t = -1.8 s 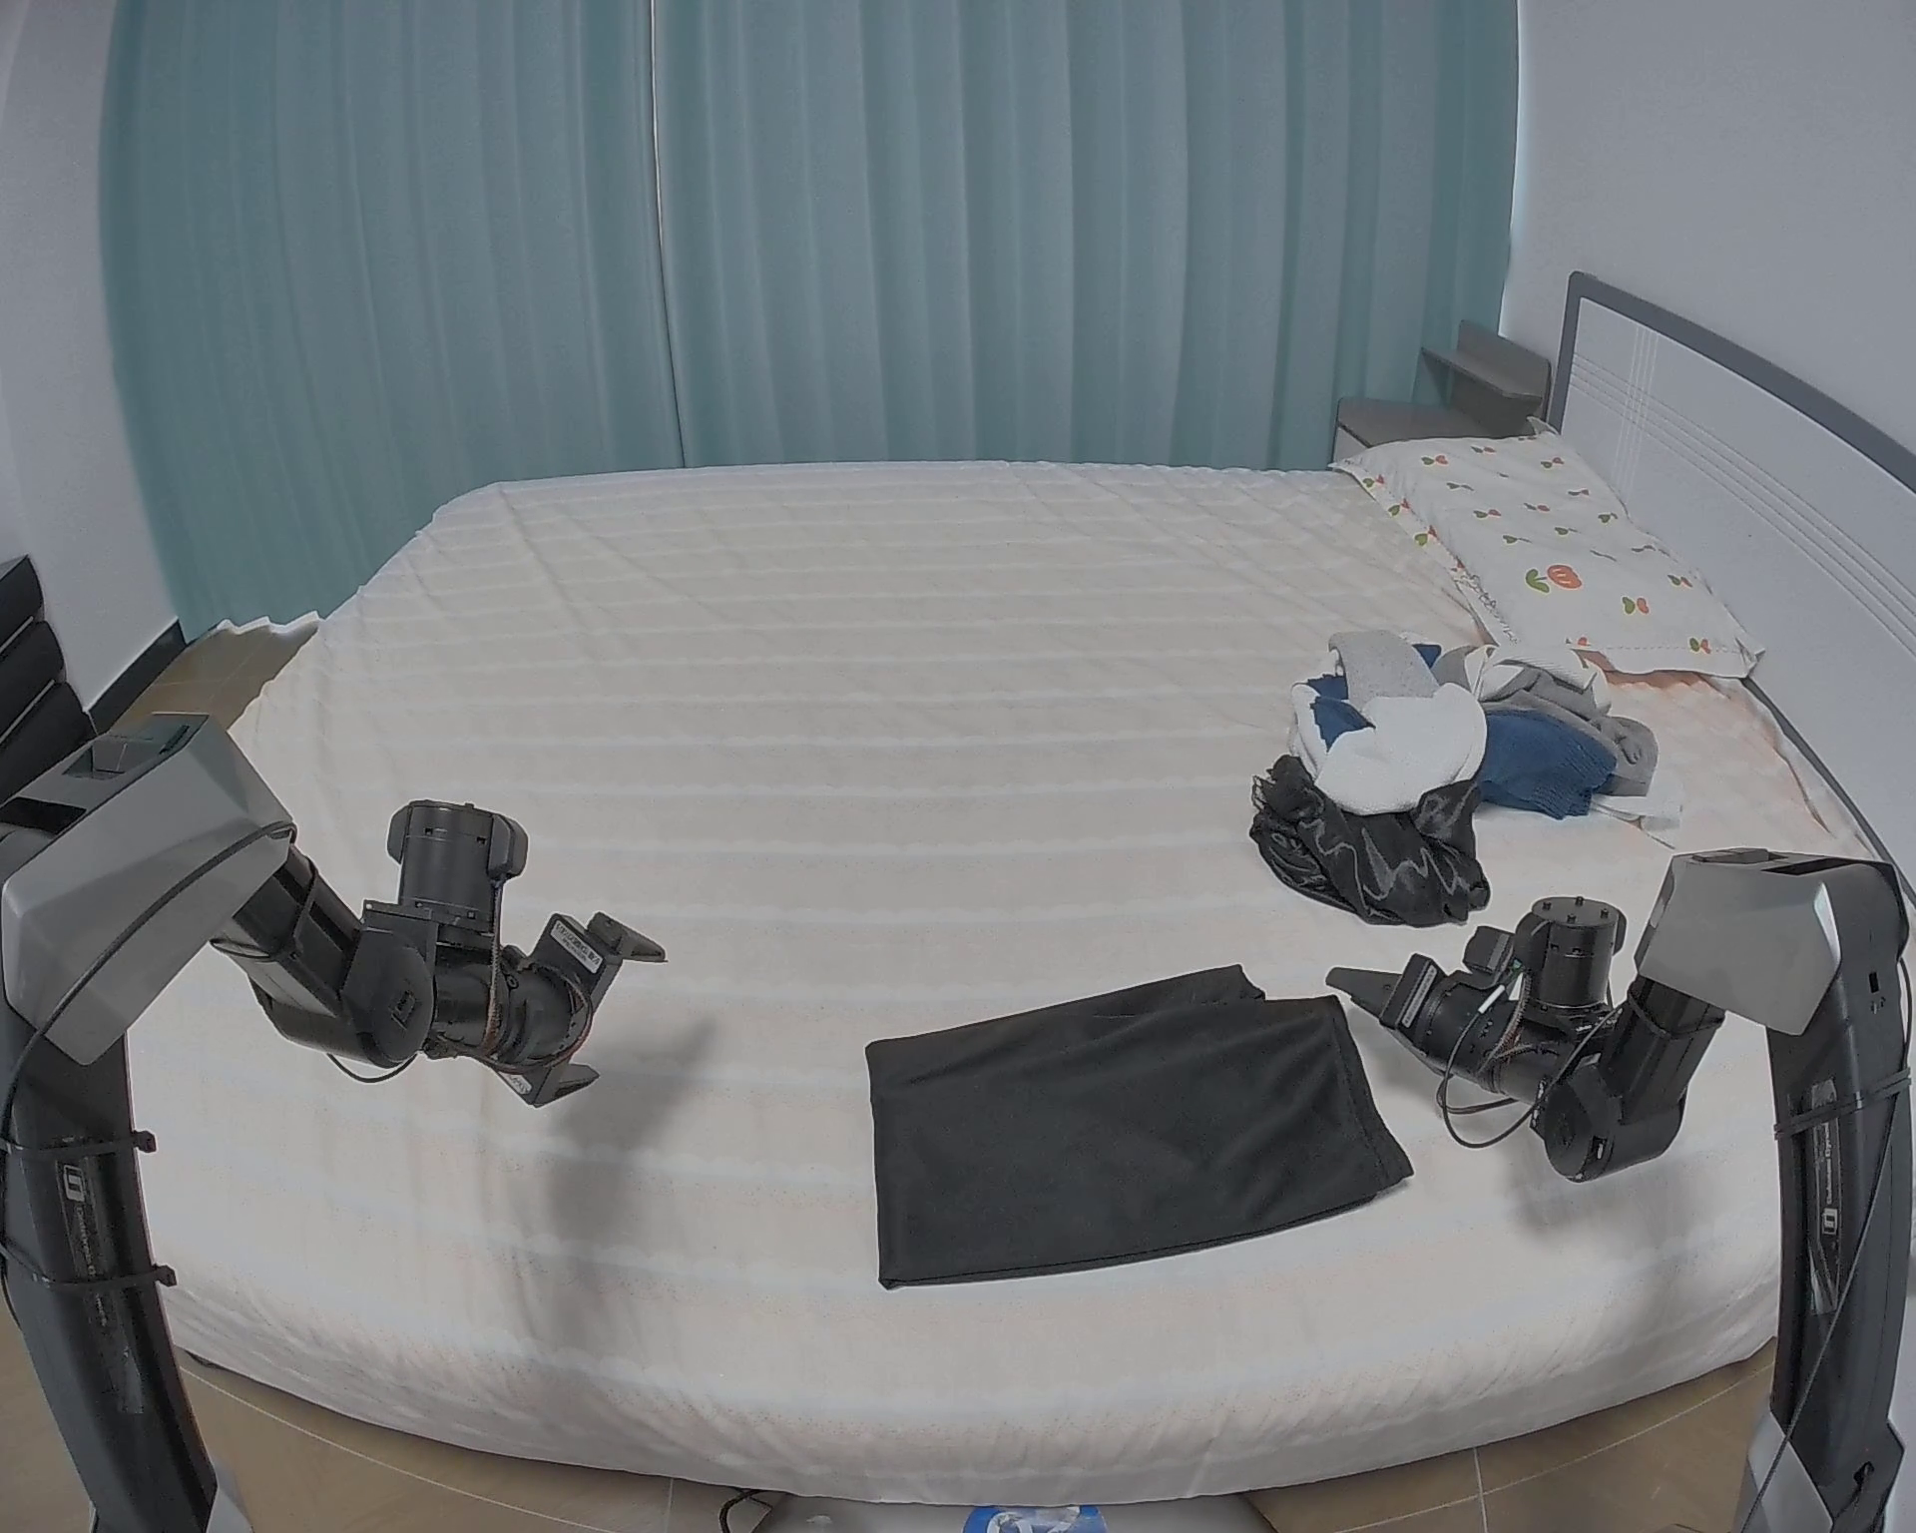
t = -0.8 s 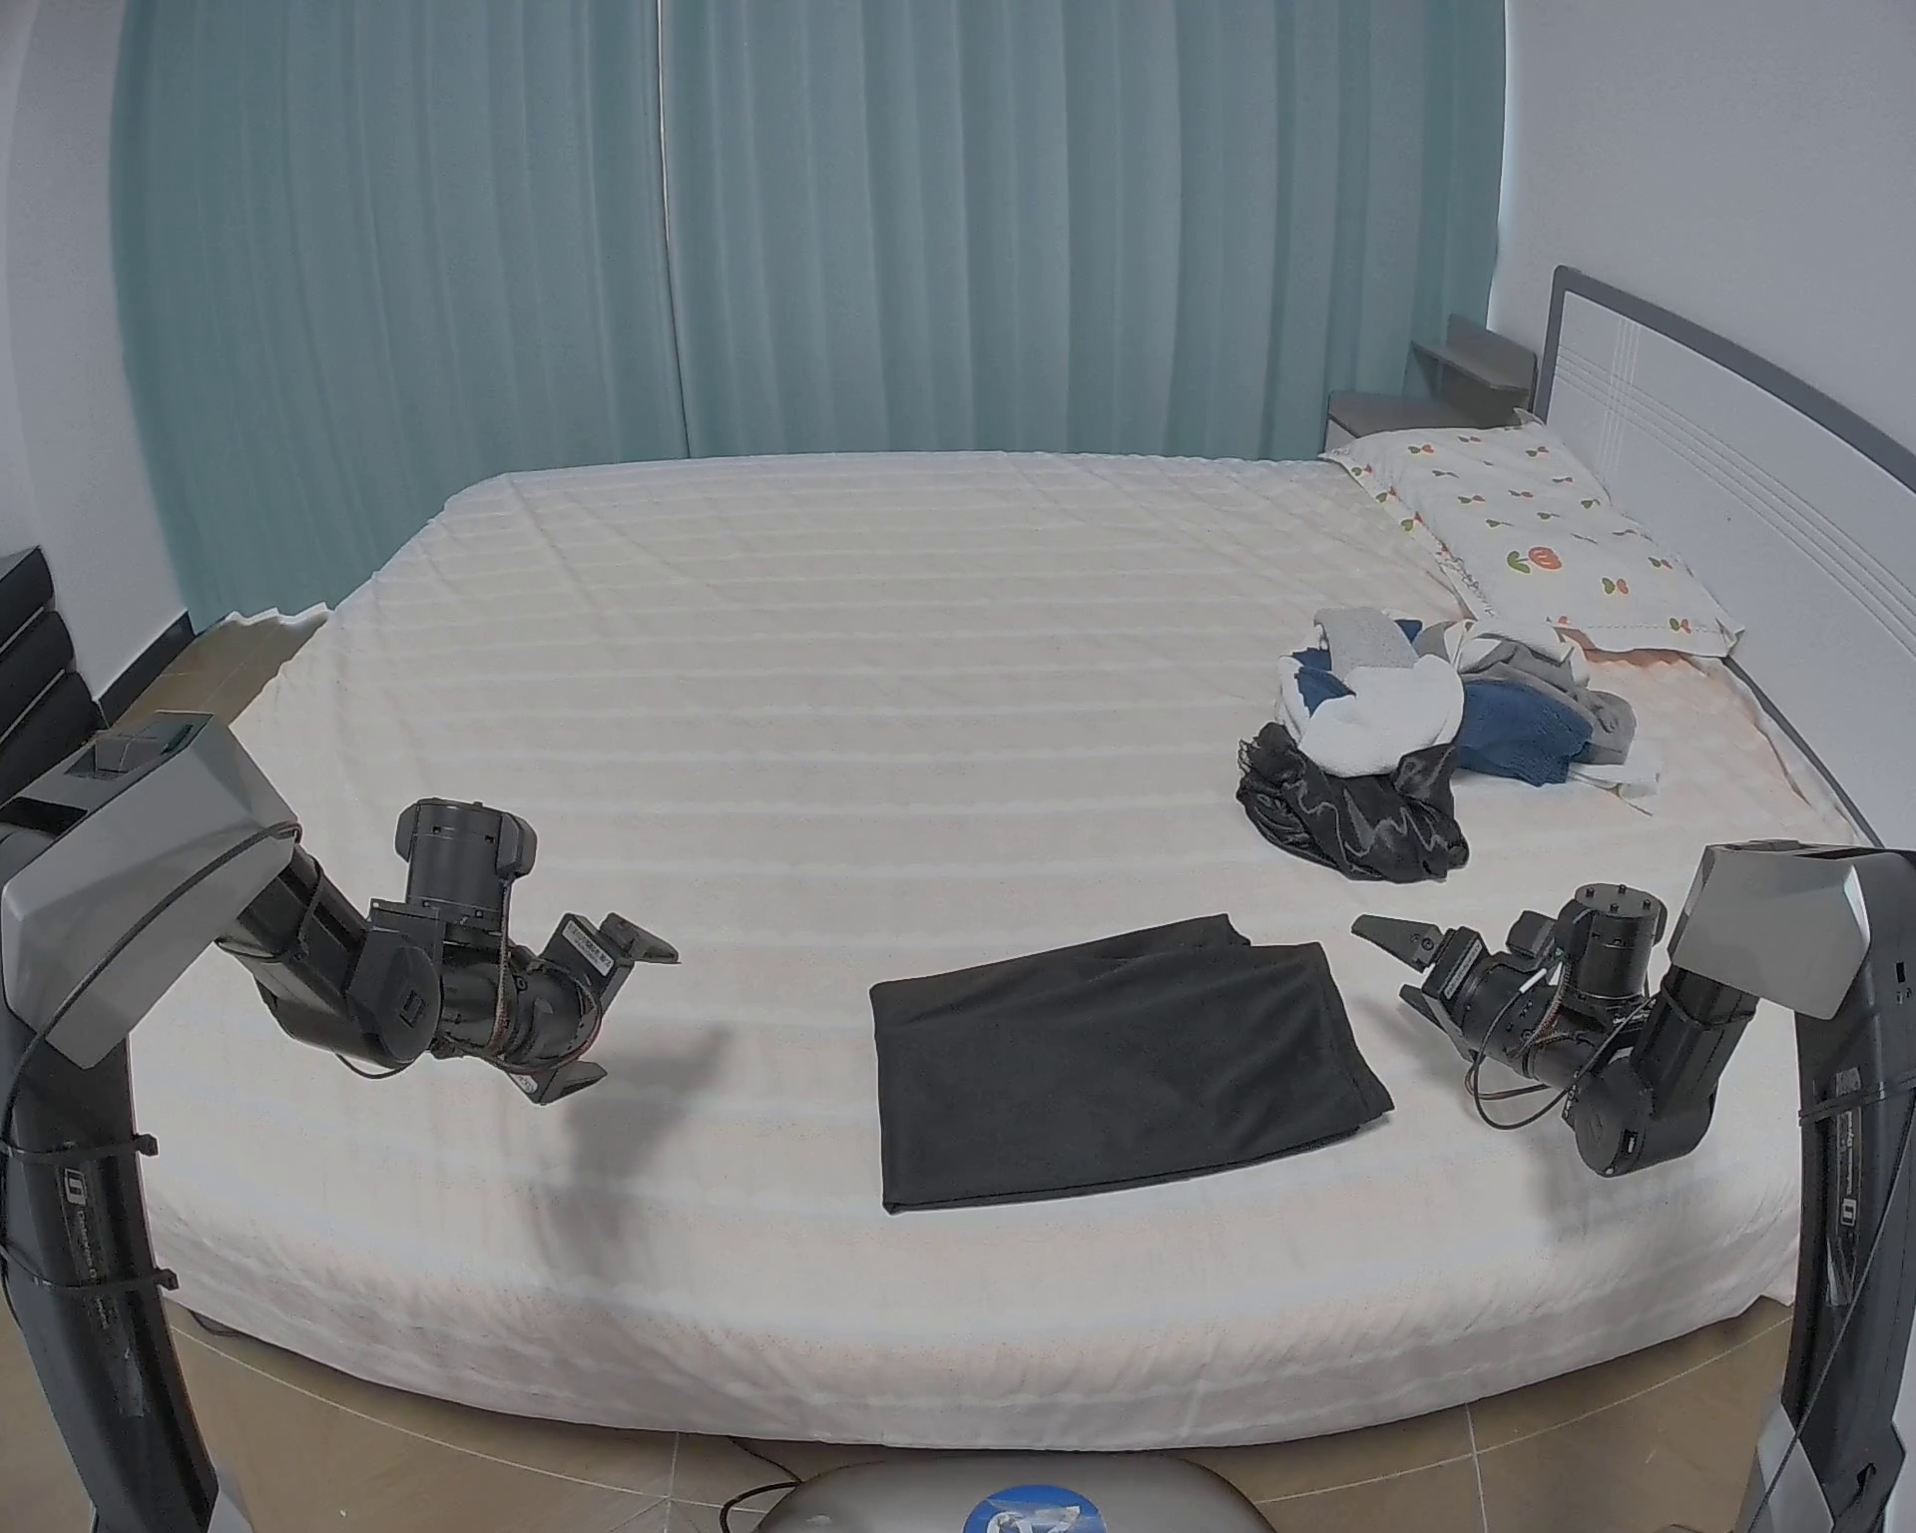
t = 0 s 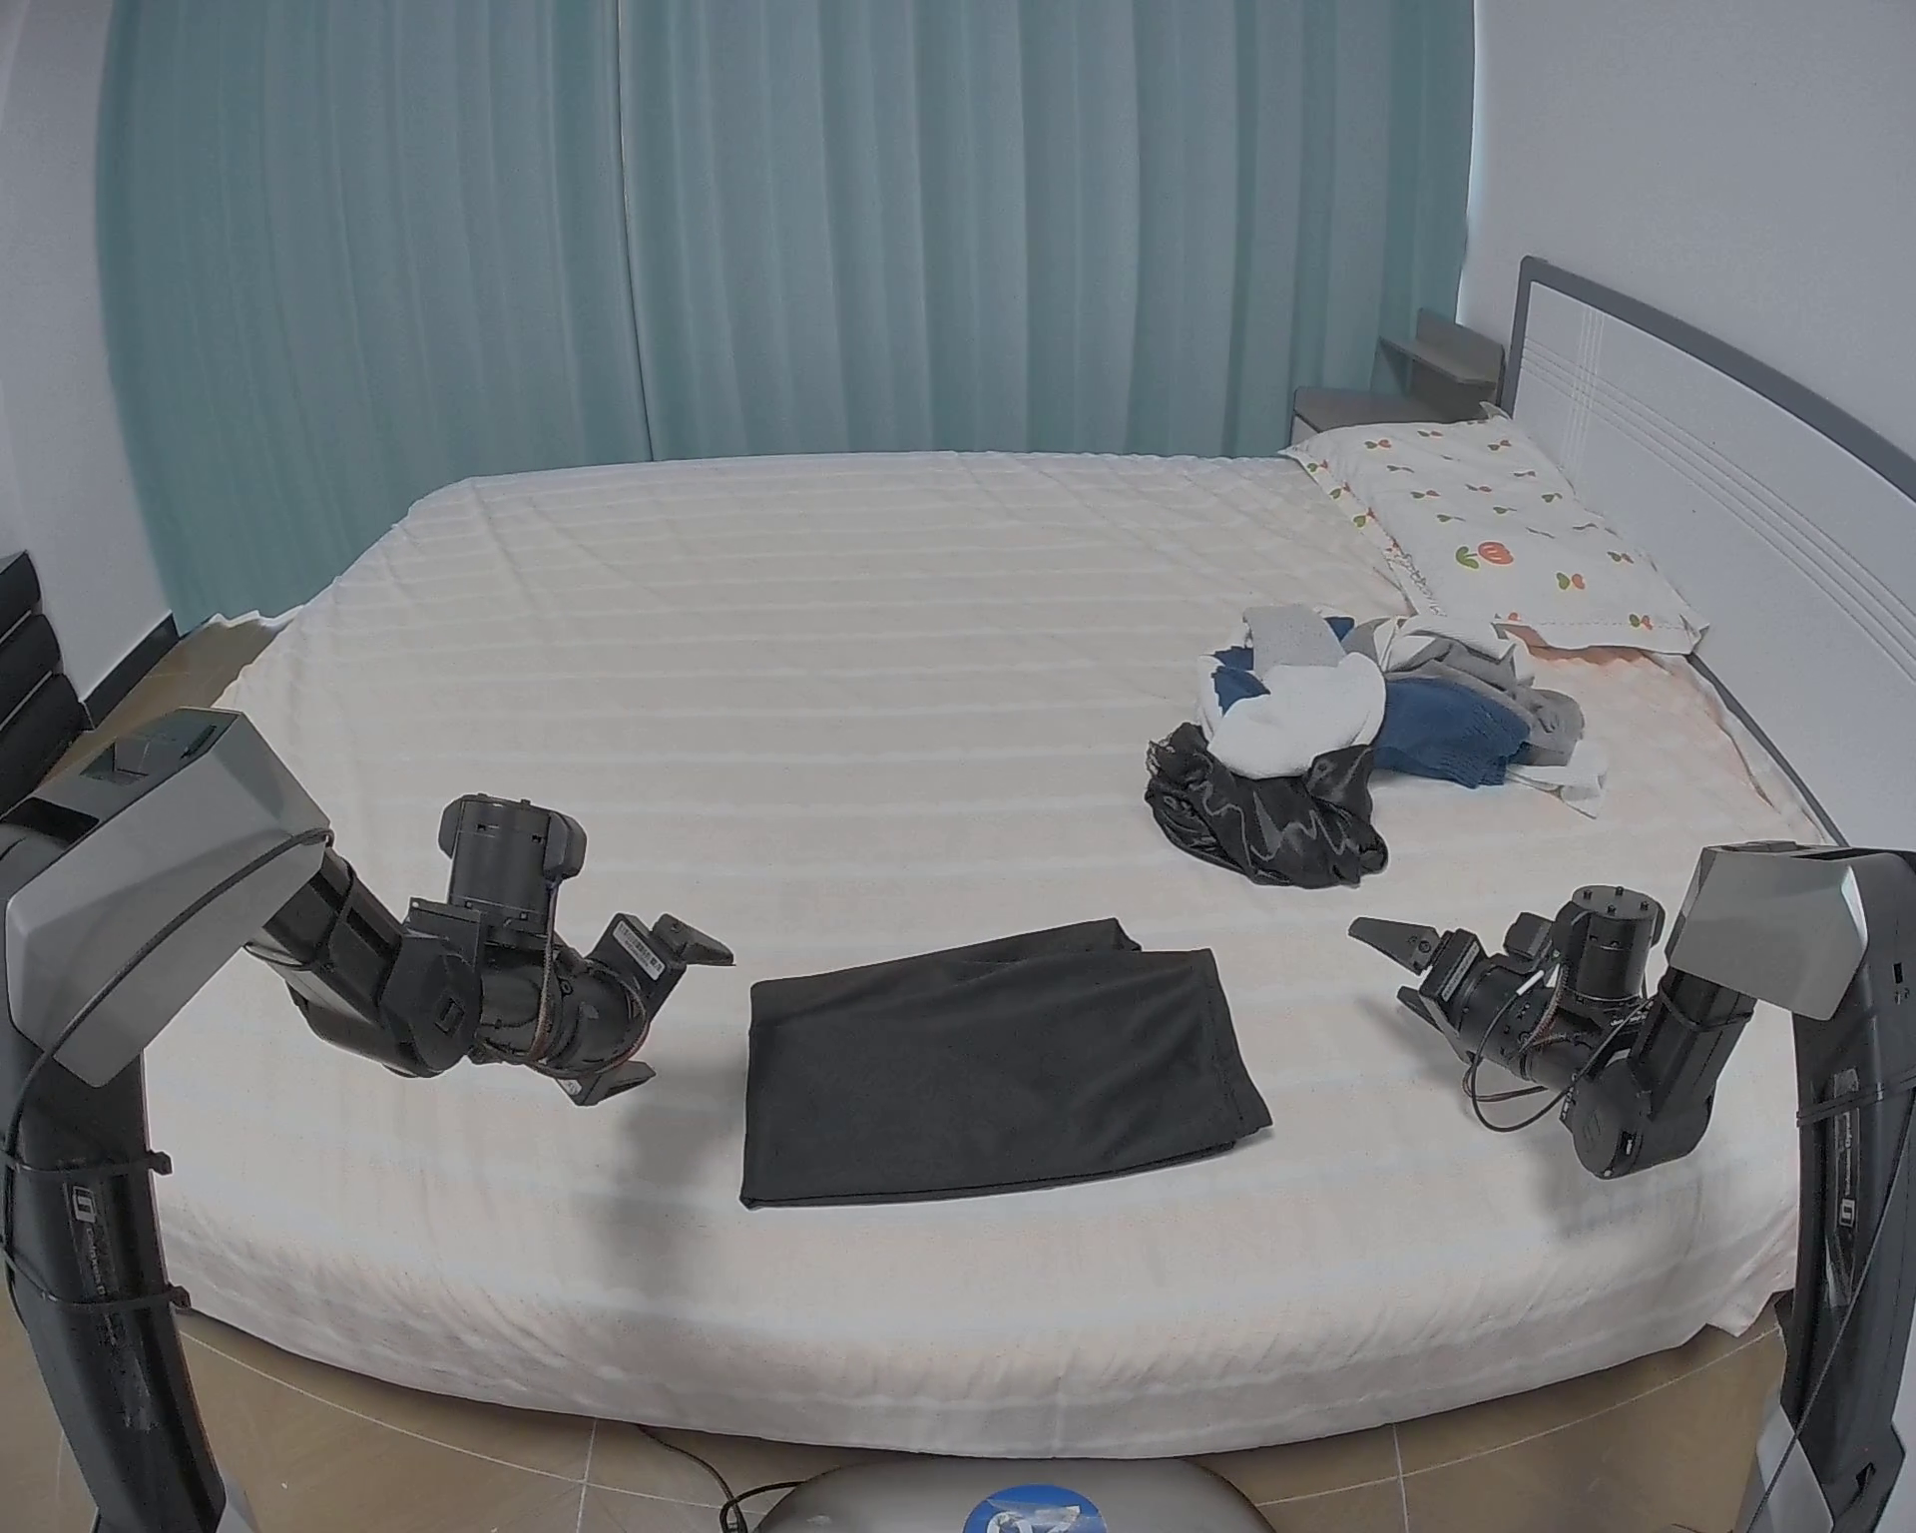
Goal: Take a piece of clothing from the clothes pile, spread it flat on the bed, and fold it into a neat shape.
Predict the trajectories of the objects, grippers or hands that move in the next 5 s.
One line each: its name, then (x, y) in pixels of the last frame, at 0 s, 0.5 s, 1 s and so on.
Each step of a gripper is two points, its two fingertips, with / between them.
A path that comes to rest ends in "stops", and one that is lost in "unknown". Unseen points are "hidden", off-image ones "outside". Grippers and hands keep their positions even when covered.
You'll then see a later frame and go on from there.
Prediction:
black folded pants: (991, 1069) (973, 1081) (973, 1081) (972, 1081) (972, 1080) (978, 1078) (979, 1084) (970, 1093) (964, 1102) (959, 1112) (955, 1123)
robot's left gripper: (652, 1066)/(727, 957) (688, 1065)/(784, 989) (722, 1102)/(826, 1055) (740, 1108)/(823, 1071) (771, 1078)/(778, 1073) (769, 1077)/(776, 1073) (760, 1070)/(766, 1066) (747, 1075)/(753, 1071) (739, 1085)/(747, 1081) (735, 1106)/(744, 1101) (685, 1069)/(780, 1001)
robot's right gripper: (1359, 918)/(1404, 983) (1354, 923)/(1399, 988) (1351, 926)/(1397, 990) (1350, 926)/(1396, 990) (1357, 922)/(1402, 987) (1357, 924)/(1402, 989) (1354, 926)/(1400, 990) (1353, 927)/(1399, 991) (1351, 928)/(1397, 992) (1345, 932)/(1391, 995) (1294, 957)/(1346, 1019)

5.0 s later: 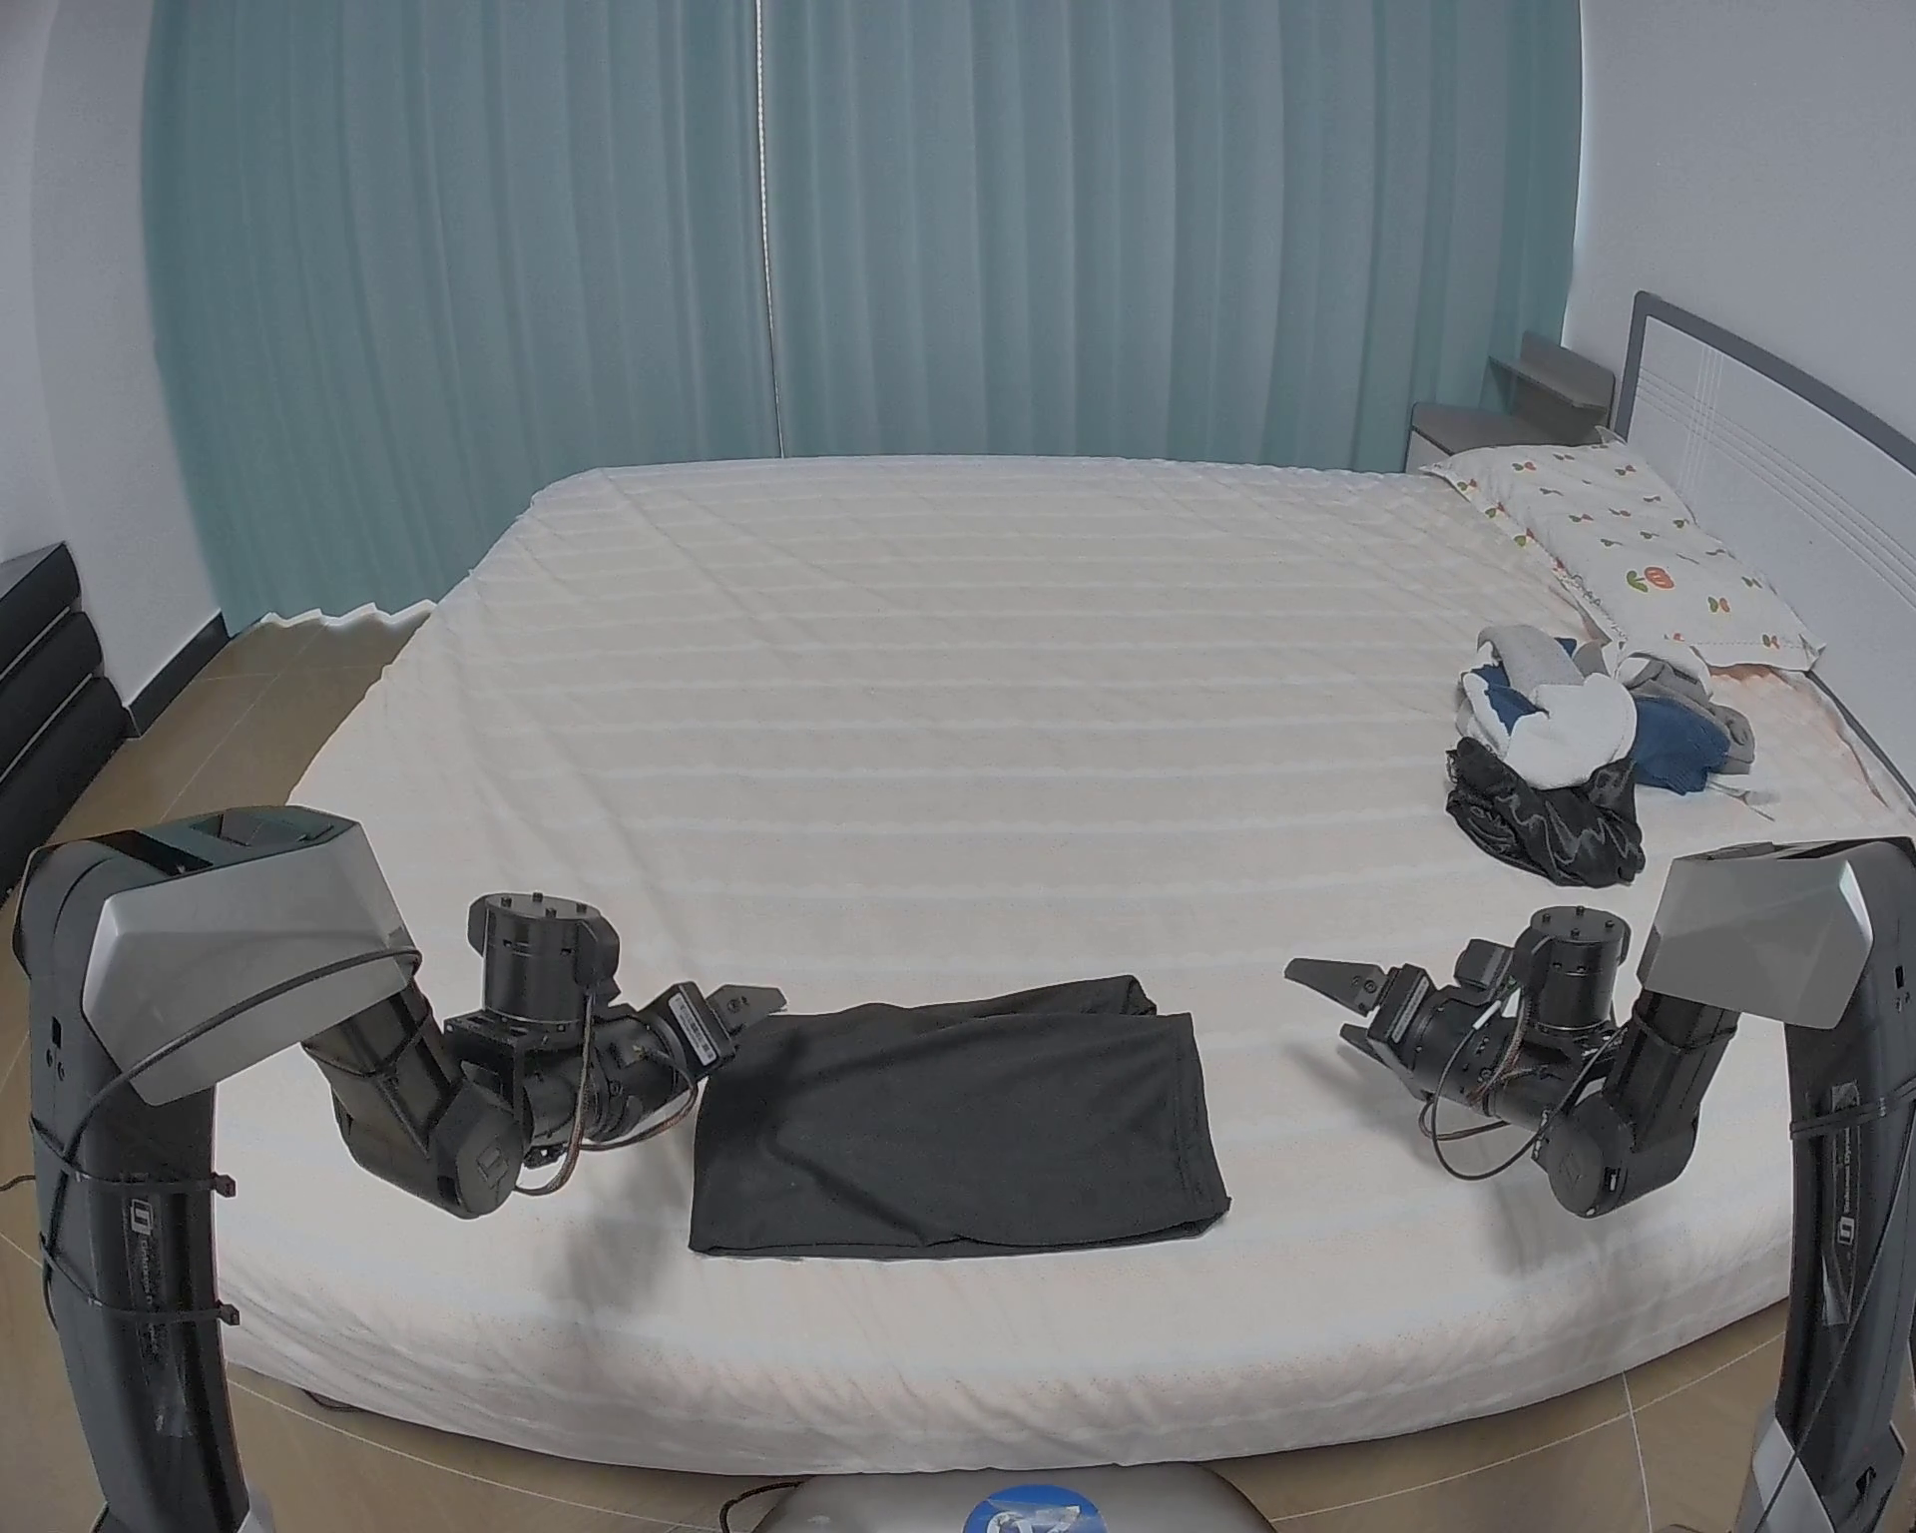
robot's left gripper: (685, 1069)/(780, 1001) (715, 1061)/(810, 997) (744, 1030)/(751, 1026) (742, 1029)/(749, 1024) (725, 1030)/(731, 1025) (716, 1036)/(722, 1031) (668, 1046)/(756, 969) (694, 1026)/(780, 951) (714, 993)/(719, 989) (713, 1007)/(730, 994) (699, 1032)/(775, 973)
robot's right gripper: (1294, 957)/(1346, 1019) (1183, 984)/(1246, 1036) (1133, 990)/(1201, 1036) (1166, 995)/(1186, 1008) (1173, 955)/(1177, 957) (1160, 949)/(1166, 953) (1134, 942)/(1200, 980) (1139, 958)/(1206, 995) stops

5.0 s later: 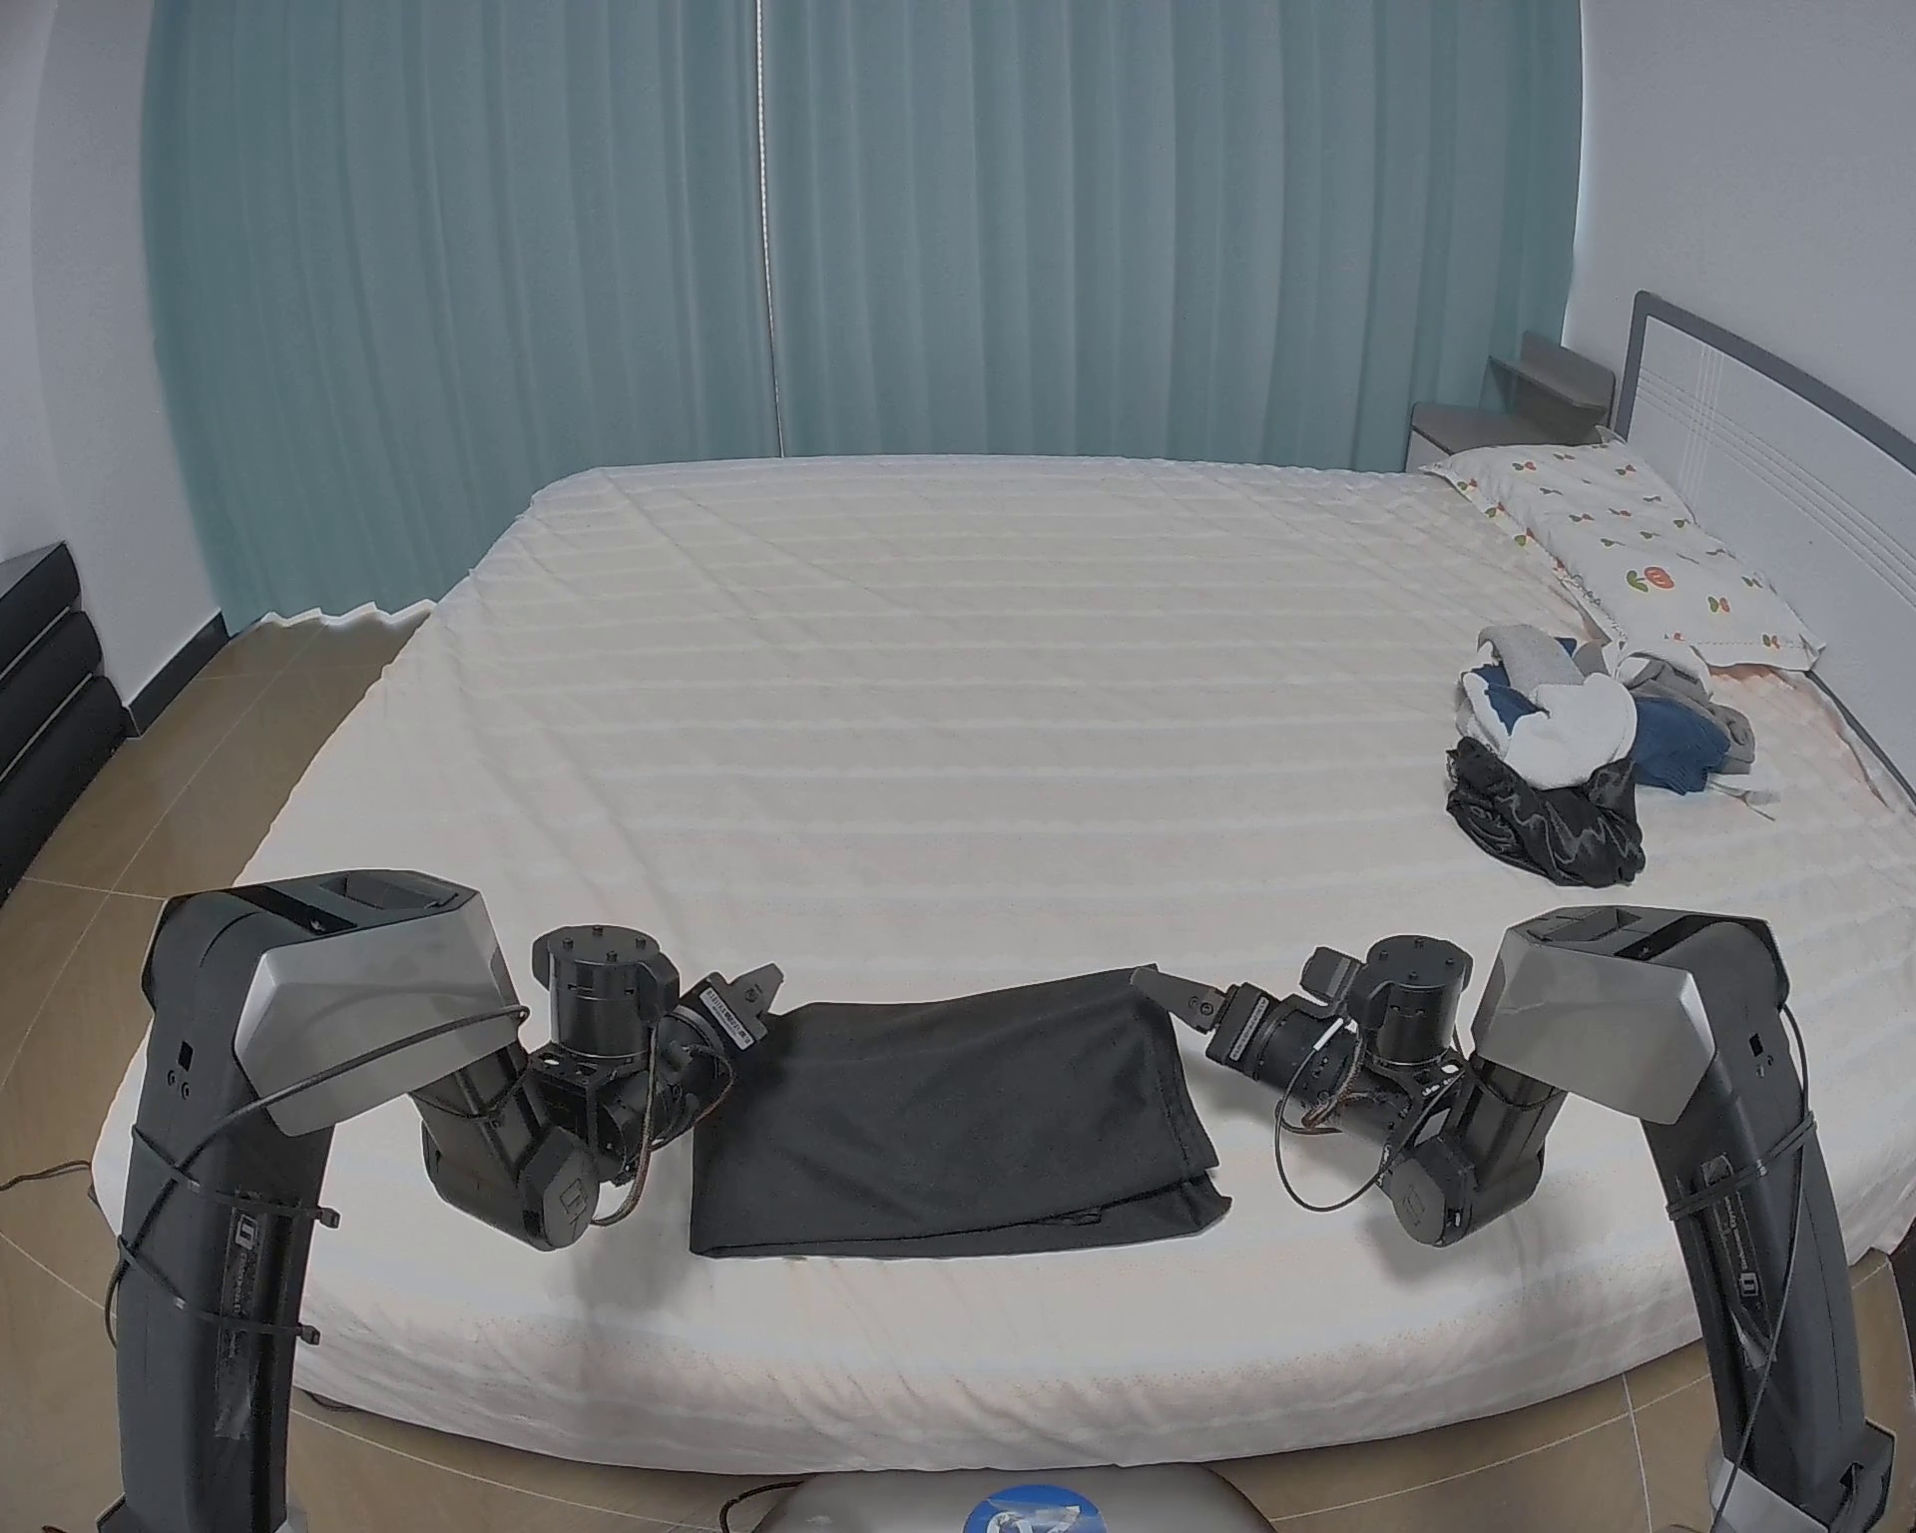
robot's left gripper: (699, 1032)/(775, 973) (714, 1016)/(719, 1012) (700, 1017)/(716, 1004) (591, 988)/(670, 902) (491, 886)/(582, 796) (306, 831)/(408, 744) (120, 941)/(219, 893) outside/(94, 1091) outside/(30, 1196) outside/(82, 1236) (90, 1278)/(222, 1346)
robot's right gripper: (1144, 963)/(1211, 1000) (1147, 962)/(1214, 1000) (1148, 961)/(1215, 999) (1197, 895)/(1263, 938) (1293, 848)/(1371, 892) (1462, 794)/(1548, 818) (1684, 959)/(1758, 916) (1777, 1262)/(1869, 1159) (1877, 1274)/outside (1907, 1241)/outside (1771, 1341)/(1877, 1218)

